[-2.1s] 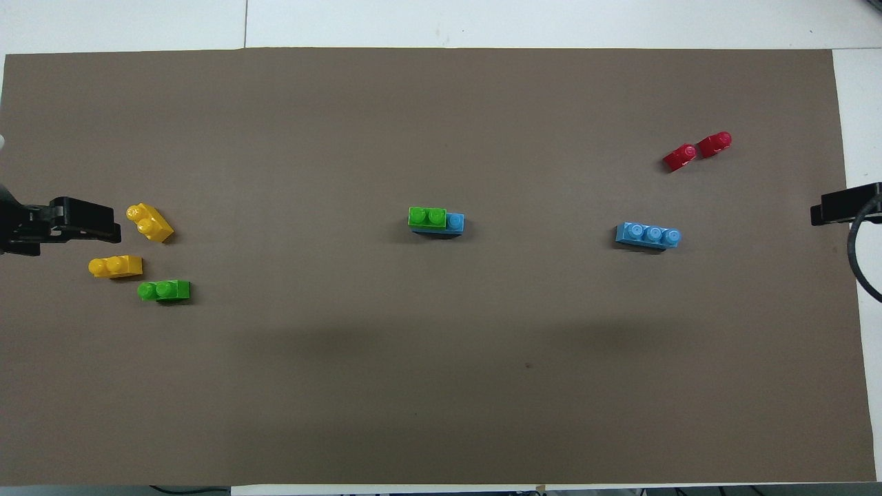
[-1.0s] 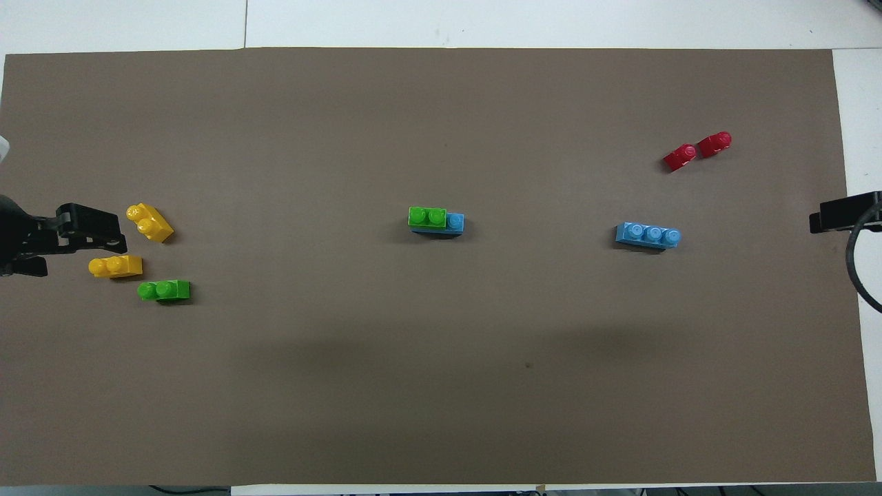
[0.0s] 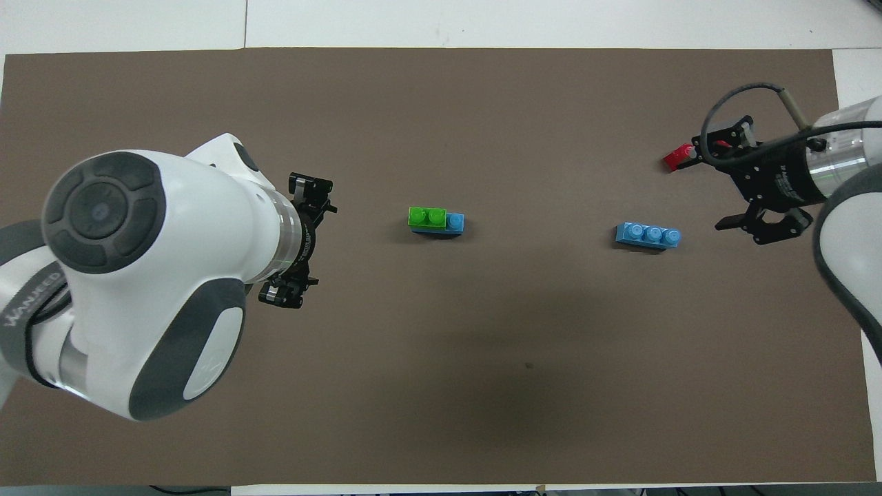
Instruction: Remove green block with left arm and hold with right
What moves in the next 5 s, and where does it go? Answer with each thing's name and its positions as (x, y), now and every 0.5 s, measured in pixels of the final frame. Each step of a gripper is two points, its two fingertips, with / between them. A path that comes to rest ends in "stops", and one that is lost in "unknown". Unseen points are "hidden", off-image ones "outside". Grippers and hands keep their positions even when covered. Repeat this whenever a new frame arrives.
robot's left gripper: (326, 209)/(309, 275) (371, 201)/(361, 261) (395, 199)/(394, 254) (409, 190)/(411, 242) (418, 191)/(422, 241) (418, 197)/(423, 246) (419, 197)/(424, 246) (418, 198)/(423, 248) (417, 199)/(423, 248) (417, 207)/(421, 241) (419, 213)/(421, 231)
robot's right gripper: (722, 221)/(684, 167) (621, 230)/(599, 175) (539, 214)/(539, 159) (491, 227)/(492, 176) (470, 246)/(469, 196) (462, 240)/(464, 191) (461, 238)/(463, 190) (450, 241)/(451, 197) (443, 232)/(441, 215) stops

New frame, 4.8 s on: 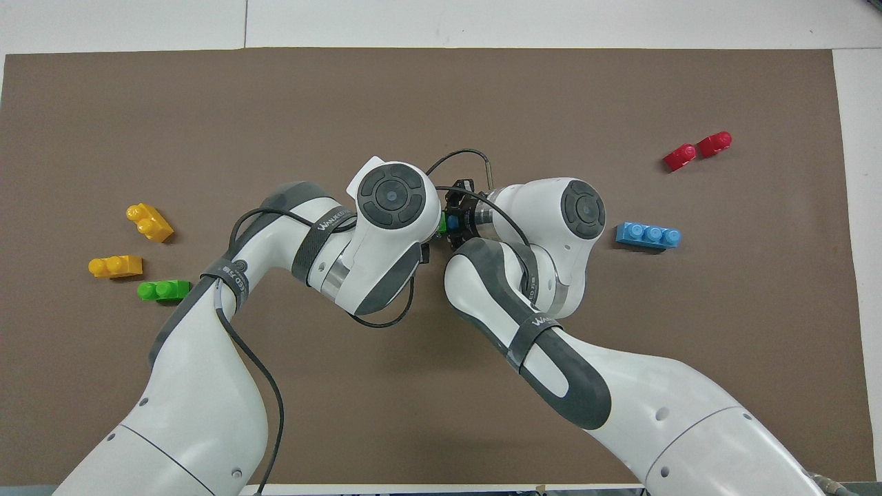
green block: (427, 220) (415, 214) (348, 217) (273, 229) (225, 239) stops
long blue block: (438, 225) (440, 220) (465, 209) (566, 186) (620, 170) (611, 165) (612, 167) stops
robot's left gripper: (419, 215)/(421, 232) (407, 201)/(409, 220) (333, 200)/(331, 220) (249, 203)/(239, 220) (221, 225)/(208, 238) (227, 231)/(214, 243) (232, 228)/(210, 247) (219, 206)/(179, 239) (149, 190)/(87, 213) (111, 219)/(34, 233) (107, 224)/(29, 232)
robot's right gripper: (444, 231)/(442, 214) (445, 229)/(443, 211) (475, 210)/(471, 192) (619, 177)/(612, 157) (625, 179)/(617, 161) (615, 168)/(608, 151) (617, 172)/(611, 155) (620, 178)/(614, 161) (625, 190)/(610, 147) (649, 183)/(629, 137) (695, 182)/(656, 142)

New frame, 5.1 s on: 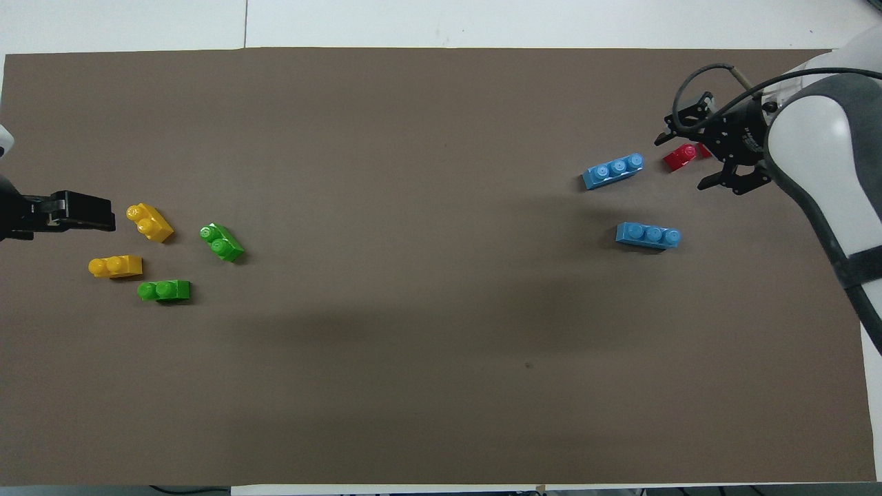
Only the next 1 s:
robot's right gripper: (703, 182)/(663, 142) (798, 194)/(732, 173) (879, 237)/(794, 234)

